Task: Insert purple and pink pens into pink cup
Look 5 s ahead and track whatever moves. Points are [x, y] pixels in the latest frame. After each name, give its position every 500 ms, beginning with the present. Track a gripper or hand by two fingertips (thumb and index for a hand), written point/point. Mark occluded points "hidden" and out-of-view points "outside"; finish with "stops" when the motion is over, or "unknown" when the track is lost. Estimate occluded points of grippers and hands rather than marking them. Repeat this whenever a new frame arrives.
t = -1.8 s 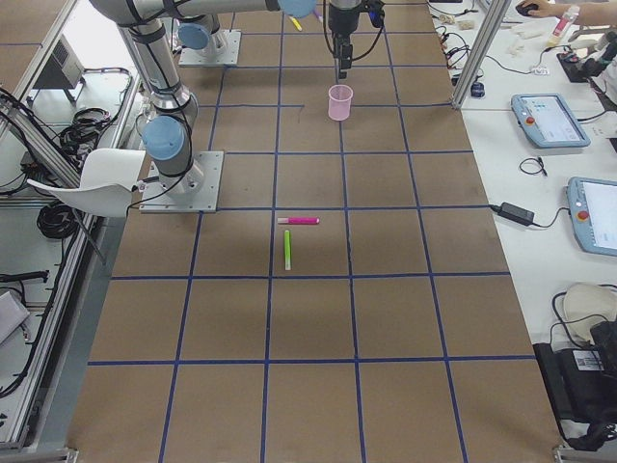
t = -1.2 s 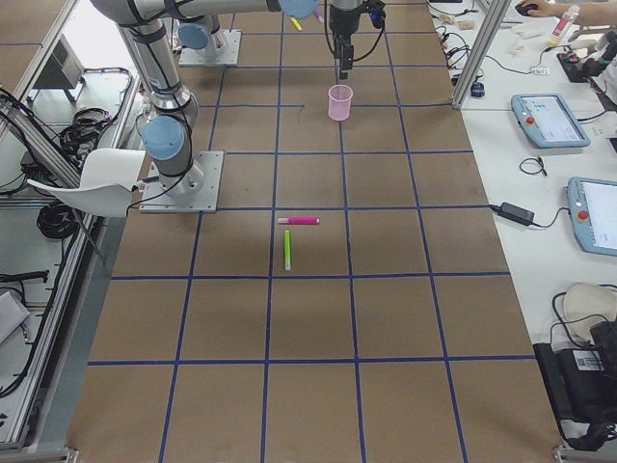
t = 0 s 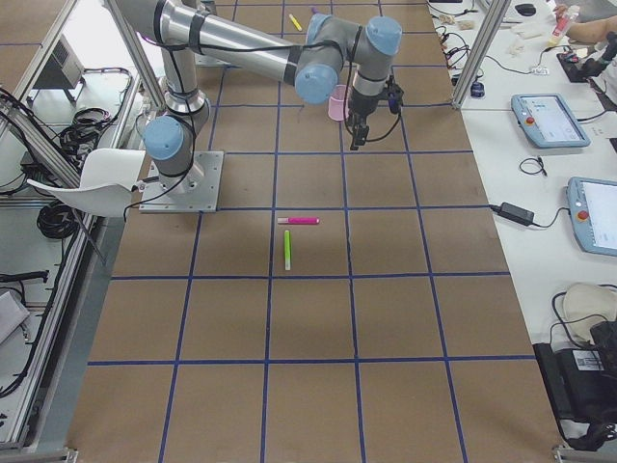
pink pen: [299, 221] [299, 221] [299, 221] [299, 221] [312, 202] [326, 182] [340, 157] [356, 109] [367, 74] [362, 79] [356, 84]
human hand: [561, 21]/[556, 12] outside outside outside outside outside [577, 48]/[569, 45] stops
robot's left gripper: outside outside outside outside outside outside outside outside outside [321, 5]/[304, 6] [320, 10]/[306, 11]
robot's right gripper: [350, 123]/[354, 146] [330, 183]/[333, 206] [313, 204]/[314, 226] [308, 210]/[308, 231] [308, 219]/[308, 226] [317, 216]/[317, 220] [355, 143]/[356, 147] [371, 78]/[373, 81] [372, 65]/[374, 68] [367, 69]/[368, 72] [361, 72]/[362, 75]

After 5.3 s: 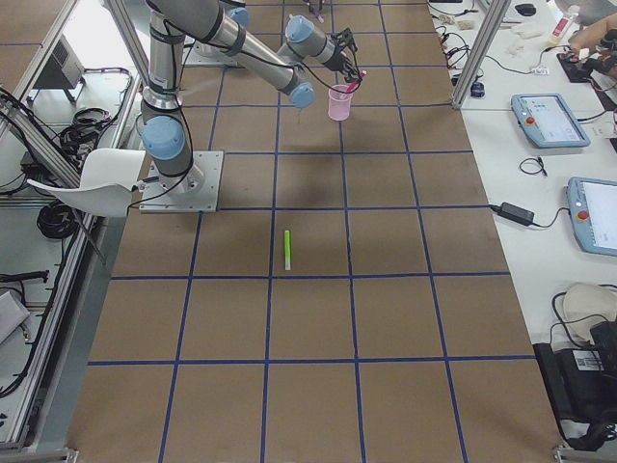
pink pen: [353, 87] [349, 92] [345, 97] stops
purple pen: [317, 14] hidden hidden hidden hidden hidden hidden hidden [332, 75] [334, 85] [338, 98]
robot's left gripper: [318, 11]/[308, 12] [315, 10]/[312, 11] [318, 4]/[316, 4] outside outside outside [323, 19]/[324, 19] [320, 47]/[321, 47] [326, 64]/[328, 64] [326, 71]/[330, 71] [323, 61]/[343, 62]
robot's right gripper: [358, 77]/[360, 81] [354, 84]/[355, 87] [355, 77]/[359, 93] [379, 67]/[383, 85] [367, 67]/[369, 87] [332, 54]/[333, 74] [333, 64]/[336, 83] [336, 66]/[341, 85] stops

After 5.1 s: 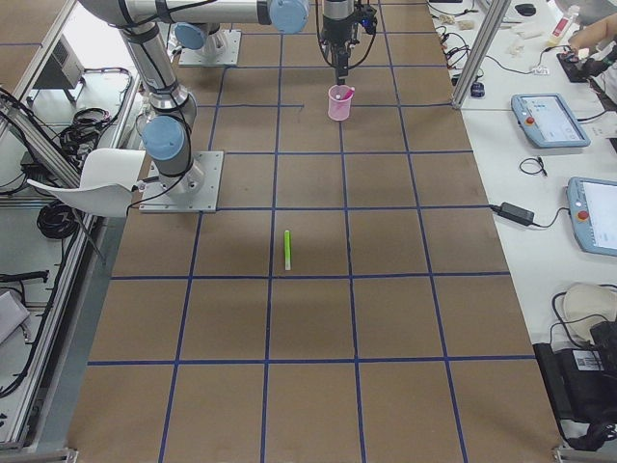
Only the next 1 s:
robot's left gripper: [325, 57]/[346, 57] [336, 32]/[352, 30] [327, 1]/[331, 12]

